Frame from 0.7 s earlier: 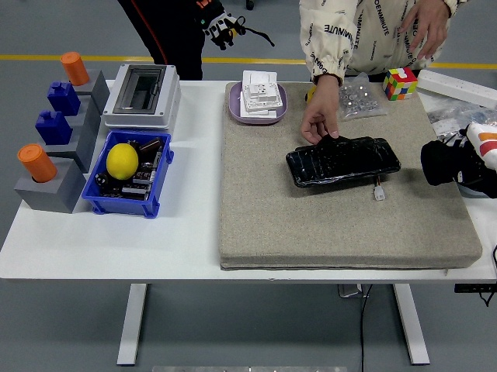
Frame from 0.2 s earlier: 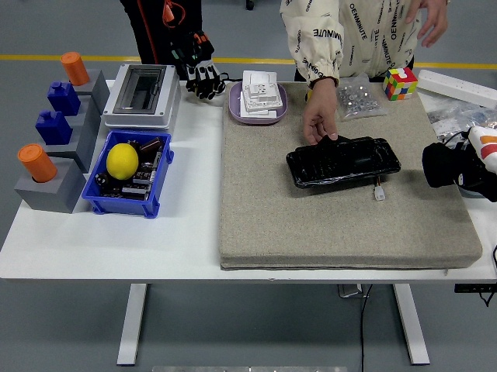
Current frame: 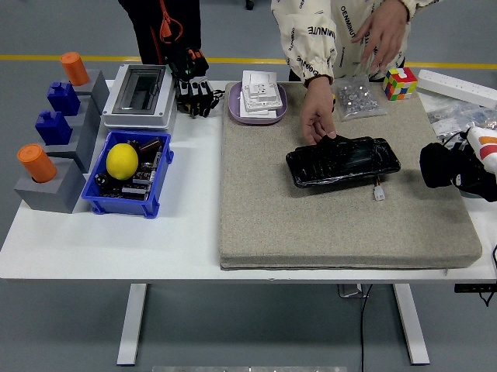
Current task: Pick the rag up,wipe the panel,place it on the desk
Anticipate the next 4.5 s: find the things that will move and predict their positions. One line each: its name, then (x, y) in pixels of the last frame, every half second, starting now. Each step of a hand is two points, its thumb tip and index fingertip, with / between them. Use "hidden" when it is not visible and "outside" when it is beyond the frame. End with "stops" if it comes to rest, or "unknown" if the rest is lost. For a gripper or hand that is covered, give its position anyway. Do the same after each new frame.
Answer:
black rag with red tag: (460, 170) (447, 182) (436, 190) stops
robot hand: (452, 181) (435, 186) (428, 184) (429, 181) (428, 173) (440, 134) (455, 107) (466, 95) (473, 90) (476, 86)
bare human hand on the right: (353, 40)/(363, 62) (343, 68)/(341, 88) (332, 73)/(332, 99) (373, 51)/(384, 73) (414, 42)/(425, 61) (450, 46)/(462, 55) (464, 62)/(480, 66) (457, 78)/(476, 79) (449, 83)/(469, 83) (446, 83)/(468, 83)
gloved human hand: (217, 100)/(205, 115) (178, 43)/(170, 51) outside outside outside outside outside outside outside outside

